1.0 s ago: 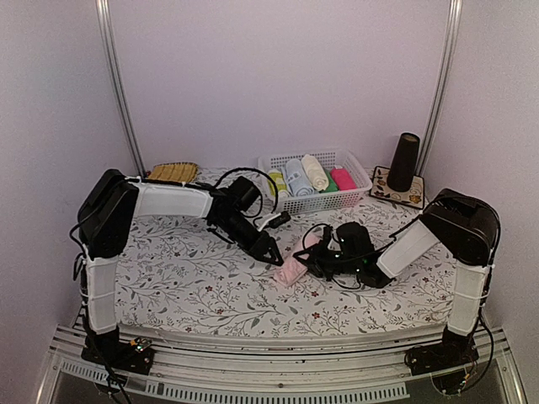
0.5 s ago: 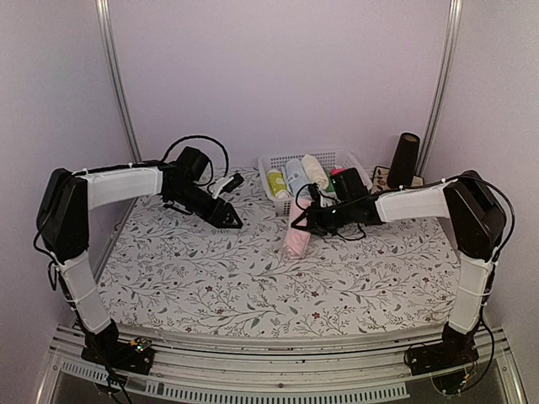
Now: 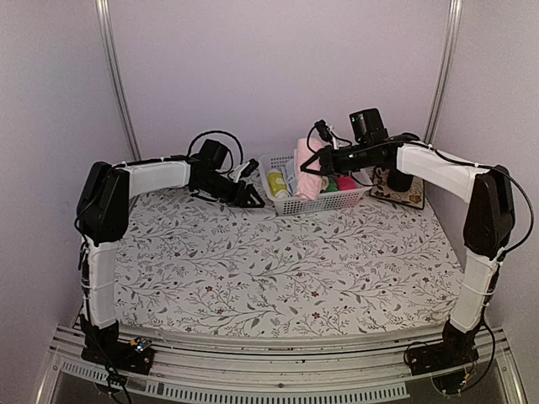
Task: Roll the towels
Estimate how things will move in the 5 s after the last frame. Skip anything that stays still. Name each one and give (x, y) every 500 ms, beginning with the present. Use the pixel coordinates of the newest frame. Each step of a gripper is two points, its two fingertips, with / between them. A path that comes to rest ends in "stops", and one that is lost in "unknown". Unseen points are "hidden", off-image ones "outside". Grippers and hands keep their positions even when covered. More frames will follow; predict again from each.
light pink rolled towel: (309, 168) (319, 160) (329, 151) (335, 143) (333, 147) (325, 153) (321, 167) (318, 181) (317, 183) (322, 177) (324, 190)
white plastic basket: (315, 183) (315, 183) (315, 183) (315, 183) (317, 181) (311, 201) (306, 203) (302, 205) stops
yellow-green rolled towel: (278, 184) (278, 184) (278, 184) (278, 184) (279, 186) (267, 203) (263, 204) (259, 205) stops
light blue rolled towel: (298, 178) (298, 178) (298, 178) (298, 178) (300, 180) (291, 199) (286, 200) (282, 201) stops
cream rolled towel: (315, 173) (315, 173) (315, 173) (315, 173) (318, 173) (312, 194) (307, 196) (303, 197) stops
green rolled towel: (327, 182) (327, 182) (327, 182) (327, 182) (328, 185) (324, 205) (319, 208) (315, 209) stops
hot pink rolled towel: (343, 179) (343, 179) (343, 179) (343, 179) (347, 182) (344, 204) (340, 206) (337, 208) stops
robot's left gripper: (254, 204)/(262, 205) (257, 207)/(264, 206) (257, 199)/(264, 192) (268, 194)/(270, 190) (269, 196)/(270, 195) (254, 211)/(254, 210) (236, 212)/(238, 205) (229, 222)/(232, 211) (228, 224)/(232, 214) (227, 224)/(231, 214) (225, 228)/(229, 218)
robot's right gripper: (303, 169)/(307, 169) (321, 142)/(324, 142) (326, 157)/(328, 157) (329, 142)/(332, 143) (327, 147)/(330, 148) (320, 153)/(322, 153) (311, 172)/(312, 174) (315, 181)/(316, 183) (315, 183)/(316, 186) (320, 175)/(321, 178) (320, 189)/(322, 193)

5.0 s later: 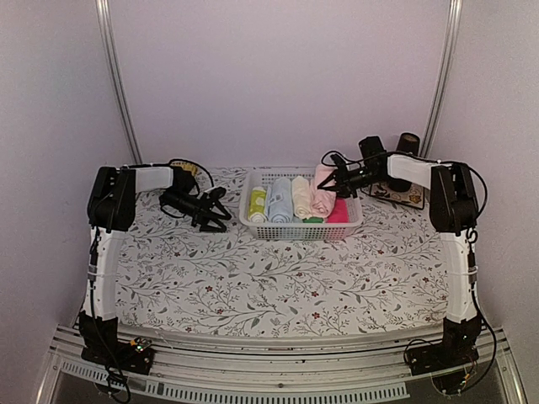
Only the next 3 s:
robot's left gripper: (225, 228)/(229, 218) (221, 231)/(225, 220) (220, 234)/(224, 223) (219, 230)/(223, 220) (216, 233)/(222, 223) (211, 229)/(218, 221) (189, 203)/(205, 204)
robot's right gripper: (320, 189)/(322, 193) (313, 190)/(326, 198) (310, 190)/(331, 197) (315, 182)/(337, 188) (318, 192)/(341, 196) (324, 190)/(349, 191) (319, 203)/(349, 192)

